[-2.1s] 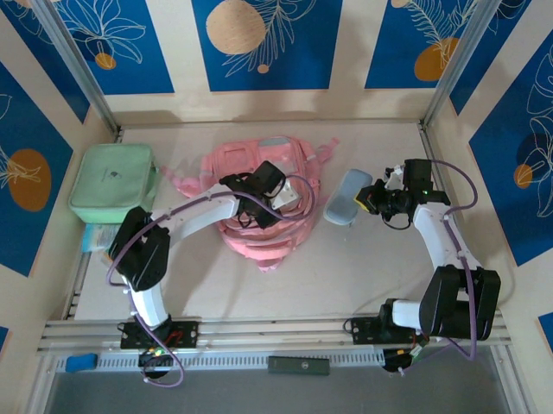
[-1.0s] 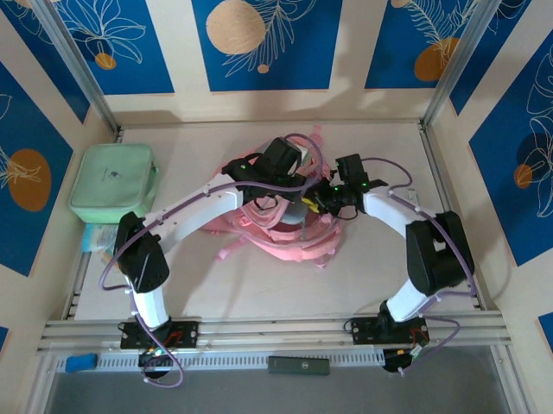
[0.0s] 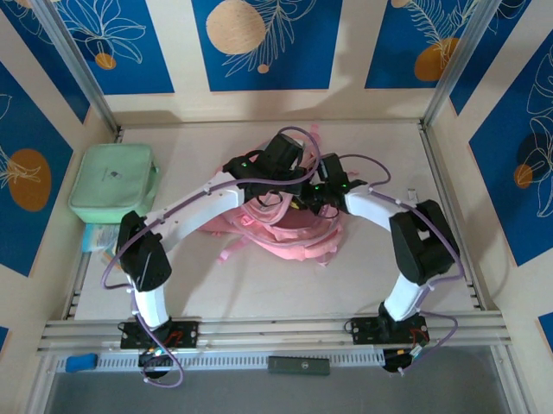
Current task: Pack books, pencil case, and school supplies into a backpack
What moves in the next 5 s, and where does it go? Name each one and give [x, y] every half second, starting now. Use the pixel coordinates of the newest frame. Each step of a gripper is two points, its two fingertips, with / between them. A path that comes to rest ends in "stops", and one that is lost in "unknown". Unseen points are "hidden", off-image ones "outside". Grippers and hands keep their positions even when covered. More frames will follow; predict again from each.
pink backpack: [277, 198] [281, 194] [283, 192] [283, 192] [283, 192] [283, 190] stops
left gripper: [300, 183]/[300, 183] [292, 200]/[292, 201] [280, 215]/[279, 218] [269, 223]/[267, 227] [268, 223]/[264, 228] [266, 222]/[262, 227] [263, 220]/[260, 225] [261, 220]/[259, 223] stops
right gripper: [289, 201]/[294, 207] [299, 214]/[302, 221] [298, 224]/[301, 232] [292, 223]/[297, 231] [294, 222]/[298, 229] [294, 221]/[297, 228] [289, 224]/[293, 230] [285, 222]/[288, 226] stops

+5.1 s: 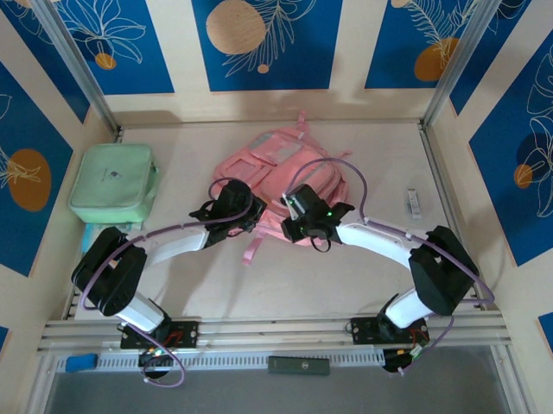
pink backpack: [282, 187] [282, 187] [282, 185] [296, 185] [296, 185] [296, 185] [295, 183] [295, 179] stops
left gripper: [259, 217]/[257, 220] [260, 215]/[259, 217] [272, 202]/[270, 205] [274, 198]/[272, 202] [274, 198]/[272, 202] [273, 198]/[271, 202] [269, 195]/[268, 198] [264, 190]/[263, 194] [274, 196]/[271, 200] [280, 202]/[278, 206] [279, 203]/[276, 207]
right gripper: [286, 220]/[289, 223] [289, 219]/[291, 223] [293, 218]/[296, 222] [283, 213]/[286, 216] [283, 214]/[285, 217] [282, 216]/[284, 220] [287, 216]/[289, 220] [290, 219]/[292, 222] [290, 212]/[293, 216] [288, 206]/[291, 210] [285, 205]/[288, 208]

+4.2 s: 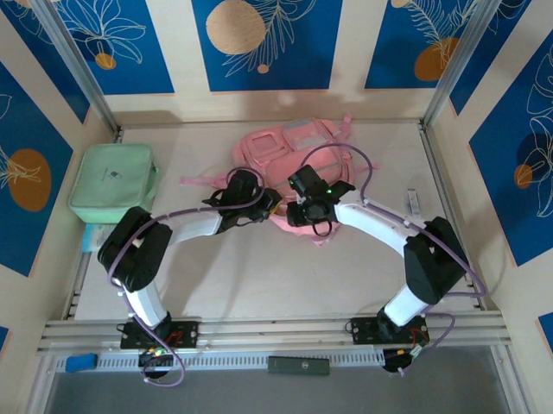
pink backpack: [295, 176] [295, 176] [295, 177] [294, 179] [294, 185] [291, 190] [281, 189] [275, 189] stops
left gripper: [282, 202]/[279, 206] [280, 202]/[277, 206] [278, 203]/[276, 207] [274, 205]/[273, 209] [269, 209]/[268, 212] [261, 209]/[260, 213] [245, 198]/[243, 201] [234, 198]/[232, 202] [236, 209]/[232, 215] [236, 214]/[230, 223] [236, 215]/[231, 222]
right gripper: [290, 207]/[293, 210] [287, 206]/[290, 209] [284, 204]/[286, 208] [281, 205]/[284, 208] [280, 207]/[283, 211] [282, 210]/[284, 214] [293, 211]/[296, 215] [303, 206]/[306, 213] [298, 200]/[303, 209] [297, 208]/[303, 218] [291, 216]/[297, 225]

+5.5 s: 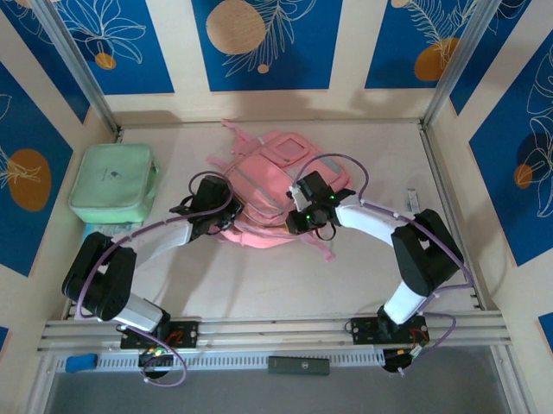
left gripper: [235, 216]/[232, 220] [236, 215]/[233, 219] [236, 214]/[234, 217] [238, 213]/[237, 216] [253, 213]/[252, 217] [269, 214]/[269, 218] [273, 213]/[273, 216] [273, 212]/[273, 214] [278, 208]/[278, 211] [284, 203]/[284, 208] [294, 197]/[295, 203]
right gripper: [283, 223]/[289, 231] [284, 214]/[294, 223] [284, 205]/[298, 216] [284, 198]/[300, 209] [284, 195]/[293, 203] [286, 188]/[291, 194] [289, 183]/[292, 188] [281, 177]/[285, 181] [282, 173]/[285, 177] [285, 170]/[289, 174] [288, 169]/[291, 174]

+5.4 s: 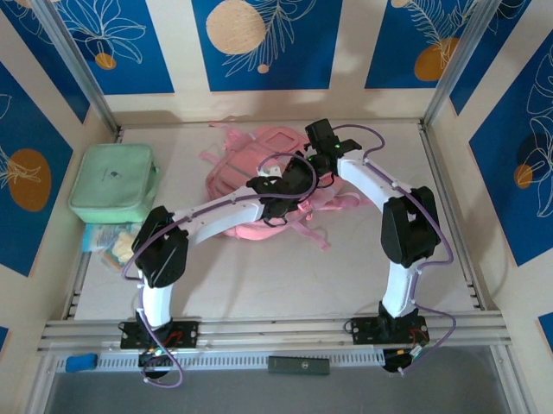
pink backpack: [270, 182] [273, 183] [276, 185] [275, 185] [272, 182] [261, 191] [268, 196] stops
small gray stapler: hidden hidden [414, 204] [414, 204] [414, 204] hidden hidden [414, 204] [414, 204] [409, 205] [402, 207]
left gripper: [302, 191]/[304, 198] [288, 199]/[289, 204] [274, 206]/[275, 210] [272, 204]/[272, 206] [270, 204]/[270, 207] [260, 210]/[260, 212] [266, 216]/[266, 218] [277, 219]/[277, 222] [287, 220]/[287, 225] [290, 219]/[290, 223] [292, 217]/[292, 220]
right gripper: [289, 170]/[293, 174] [292, 173]/[297, 179] [295, 177]/[301, 184] [282, 187]/[295, 201] [270, 192]/[279, 200] [275, 189]/[282, 195] [316, 174]/[333, 187] [358, 169]/[387, 194] [389, 188]/[416, 216] [393, 196]/[416, 219] [390, 200]/[408, 217]

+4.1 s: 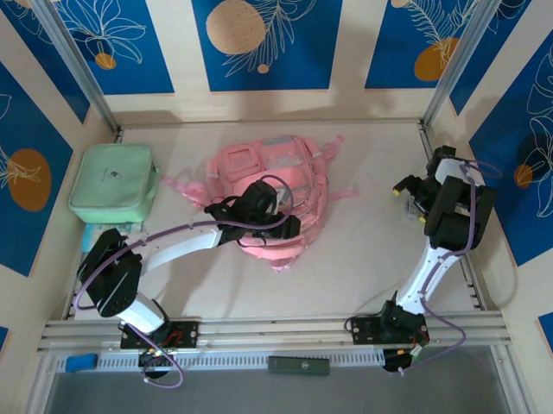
small gray stapler: [414, 204] [407, 205] [401, 207] [388, 205] [357, 203] [324, 204] [311, 195] [300, 187] [298, 187] [292, 190] hidden
left gripper: [289, 220]/[289, 226] [290, 218]/[290, 223] [292, 217]/[292, 219] [291, 211]/[291, 213] [288, 200]/[288, 202] [288, 192]/[288, 194] [287, 185]/[287, 187] [287, 179]/[287, 181] [285, 179]/[285, 180] stops
right gripper: [395, 192]/[422, 220] [392, 196]/[414, 218] [390, 200]/[407, 217] [380, 199]/[395, 211] [348, 196]/[364, 208] [314, 197]/[330, 208] [302, 186]/[317, 200] [292, 179]/[306, 194] [292, 183]/[301, 193] [288, 184]/[296, 196] [295, 180]/[301, 188]

